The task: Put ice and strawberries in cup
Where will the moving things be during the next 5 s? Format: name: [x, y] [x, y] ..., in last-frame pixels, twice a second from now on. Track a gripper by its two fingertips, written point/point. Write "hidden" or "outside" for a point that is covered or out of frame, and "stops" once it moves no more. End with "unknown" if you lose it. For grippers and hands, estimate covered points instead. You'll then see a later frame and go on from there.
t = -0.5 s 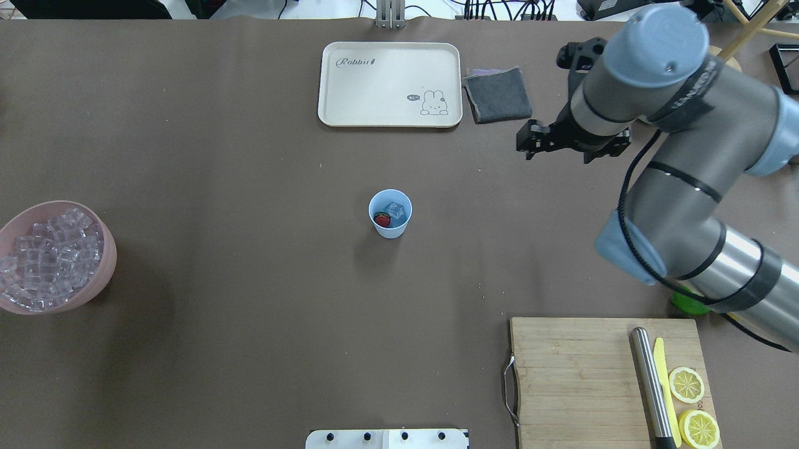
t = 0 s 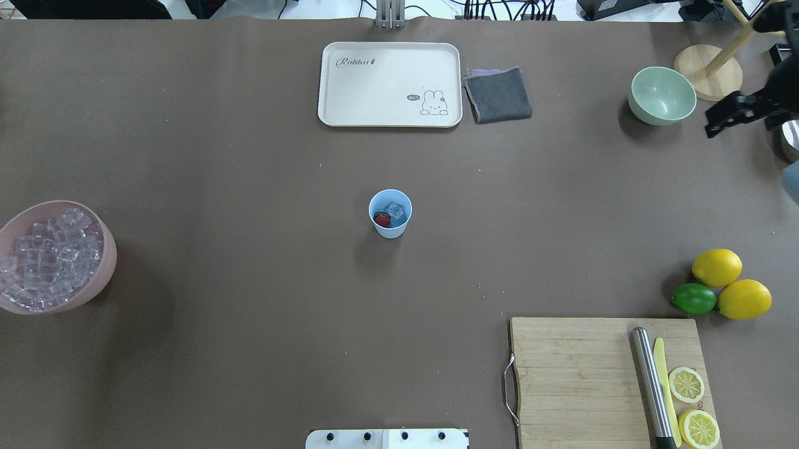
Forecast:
robot's right gripper: [709, 136]/[764, 129] outside outside outside outside outside stops

